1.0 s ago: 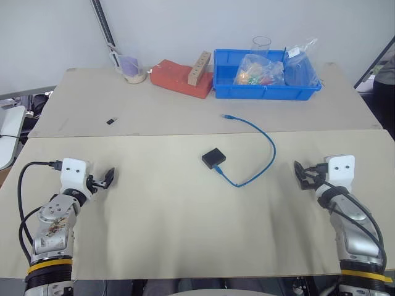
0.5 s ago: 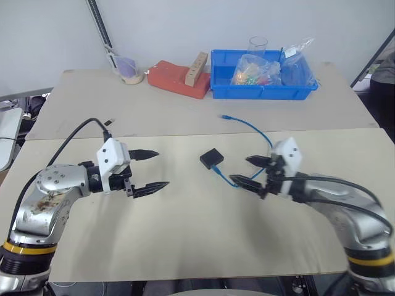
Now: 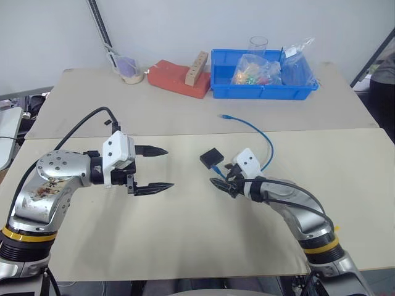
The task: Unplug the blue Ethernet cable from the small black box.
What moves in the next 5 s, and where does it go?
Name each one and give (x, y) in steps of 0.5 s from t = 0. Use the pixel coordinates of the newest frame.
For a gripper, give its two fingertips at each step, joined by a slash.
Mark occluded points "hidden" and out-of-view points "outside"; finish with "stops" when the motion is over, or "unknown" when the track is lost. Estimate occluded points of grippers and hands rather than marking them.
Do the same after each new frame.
small black box: (212, 158) (210, 158) (191, 160) (186, 158) (190, 163) (191, 163) (191, 163) (191, 165) (183, 165) (173, 152) (170, 146)
blue Ethernet cable: (251, 153) (252, 150) (245, 141) (243, 139) (246, 142) (246, 143) (247, 143) (252, 145) (263, 148) stops
left gripper: (175, 184)/(169, 152) (175, 179)/(167, 151) (188, 157)/(179, 146) (190, 155)/(186, 153) (194, 162)/(191, 159) (195, 162)/(191, 159) (195, 162)/(191, 159) (195, 165)/(191, 162) (187, 164)/(184, 161) (178, 153)/(174, 150) (180, 151)/(164, 145)
right gripper: (209, 179)/(225, 166) (217, 172)/(219, 169) (209, 163)/(209, 159) (205, 160)/(205, 155) (206, 170)/(206, 148) (204, 171)/(205, 158) (203, 171)/(204, 165) (213, 175)/(214, 170) (235, 176)/(237, 171) (218, 162)/(231, 137) (213, 152)/(230, 131)

